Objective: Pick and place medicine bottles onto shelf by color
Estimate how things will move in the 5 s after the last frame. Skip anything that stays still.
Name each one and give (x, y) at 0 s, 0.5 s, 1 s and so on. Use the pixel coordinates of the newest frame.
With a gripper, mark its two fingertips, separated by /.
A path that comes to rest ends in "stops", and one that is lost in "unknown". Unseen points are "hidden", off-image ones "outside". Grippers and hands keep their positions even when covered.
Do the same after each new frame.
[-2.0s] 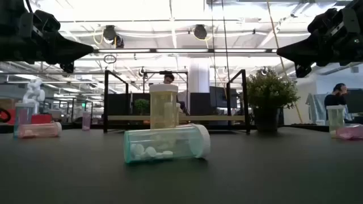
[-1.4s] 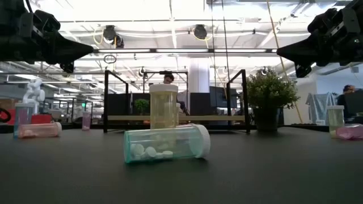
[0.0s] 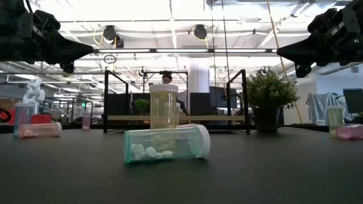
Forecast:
left gripper: (94, 49)/(93, 49) (94, 49)/(93, 49) (92, 38)/(91, 36) (91, 28)/(90, 25) (93, 48)/(95, 46) (90, 71)/(96, 69) (86, 93)/(97, 92) (83, 108)/(96, 107) (81, 113)/(94, 111) (79, 113)/(92, 112) (79, 114)/(90, 114)
right gripper: (277, 51)/(277, 53) (272, 60)/(272, 62) (271, 60)/(271, 61) (261, 43)/(262, 44) (246, 22)/(248, 25) (242, 31)/(245, 37) (238, 41)/(243, 50) (237, 45)/(243, 56) stops

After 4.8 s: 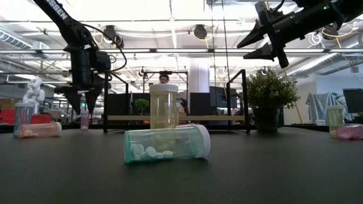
pink pill bottle: (85, 121) (84, 121) (84, 121) (84, 121) (90, 113) (108, 94) (126, 75) (139, 74) (143, 98) (143, 107) (143, 108)
left gripper: (78, 114)/(91, 114) (79, 114)/(90, 114) (80, 114)/(90, 114) (80, 114)/(89, 114) (87, 107)/(96, 106) (105, 88)/(113, 88) (124, 70)/(129, 69) (137, 70)/(142, 69) (142, 93)/(147, 92) (143, 102)/(149, 102) (136, 98)/(145, 98)
right gripper: (237, 46)/(243, 57) (237, 46)/(243, 57) (237, 46)/(243, 57) (237, 46)/(243, 57) (237, 46)/(243, 57) (237, 46)/(243, 57) (237, 46)/(243, 57) (238, 49)/(244, 60) (239, 54)/(246, 64) stops

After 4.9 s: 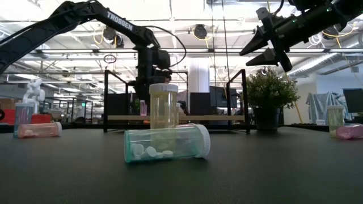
blue pill bottle: (23, 120) (23, 120) (23, 120) (23, 120) (23, 120) (23, 120) (23, 120) (23, 120) (23, 120) (40, 96) (83, 35)
left gripper: (142, 103)/(151, 103) (113, 82)/(122, 79) (85, 62)/(94, 56) (59, 50)/(69, 42) (44, 75)/(57, 67) (29, 100)/(45, 92) (14, 109)/(32, 103) (15, 114)/(28, 111) (16, 112)/(29, 111) (34, 87)/(45, 86) (78, 27)/(87, 26)
right gripper: (239, 54)/(246, 64) (238, 51)/(244, 62) (237, 49)/(243, 60) (236, 46)/(242, 58) (236, 46)/(242, 58) (235, 45)/(241, 58) (235, 44)/(241, 58) (235, 44)/(240, 57) stops

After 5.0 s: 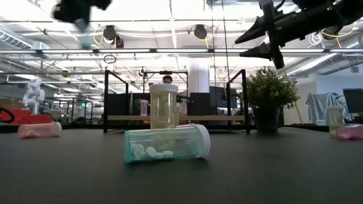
left gripper: (78, 27)/(87, 26) (122, 56)/(126, 54) (166, 84)/(166, 83) (161, 95)/(162, 94) (159, 101)/(160, 100) (159, 103)/(161, 101) (159, 103)/(161, 101) (161, 88)/(163, 87) (170, 62)/(170, 59) (167, 61)/(176, 64) (163, 85)/(177, 89)

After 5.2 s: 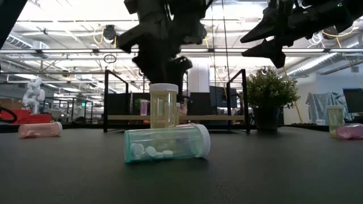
yellow pill bottle: (172, 120) (172, 120) (172, 120) (183, 82) (179, 89) (175, 97) (173, 101) hidden hidden hidden hidden
left gripper: (163, 96)/(176, 99) (166, 109)/(175, 110) (168, 109)/(174, 110) (183, 72)/(182, 71) (179, 81)/(178, 80) (175, 90)/(174, 89) (173, 95)/(172, 94) (172, 96)/(171, 95) (171, 97)/(170, 96) (170, 98)/(170, 97) (170, 100)/(170, 98)
right gripper: (240, 41)/(242, 54) (240, 41)/(242, 54) (240, 41)/(242, 54) (240, 40)/(242, 54) (238, 43)/(241, 56) (237, 45)/(241, 58) (236, 47)/(241, 59) stops

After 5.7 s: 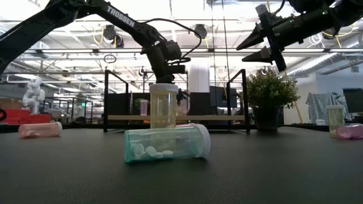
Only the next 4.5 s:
orange pill bottle: (40, 130) (40, 130) (40, 130) (40, 130) (40, 130) (40, 130) (43, 130) (45, 129) (47, 130) (48, 130)
left gripper: (169, 102)/(169, 100) (162, 79)/(164, 76) (154, 56)/(159, 51) (147, 33)/(154, 26) (111, 40)/(113, 37) (72, 93)/(73, 91) (59, 127)/(50, 126) (64, 129)/(59, 127) (65, 114)/(72, 115) (54, 124)/(71, 123)
right gripper: (236, 48)/(242, 60) (234, 45)/(239, 58) (233, 42)/(237, 55) (231, 39)/(234, 53) (221, 31)/(224, 48) (205, 22)/(212, 42) (208, 31)/(216, 54) (207, 30)/(214, 53) stops

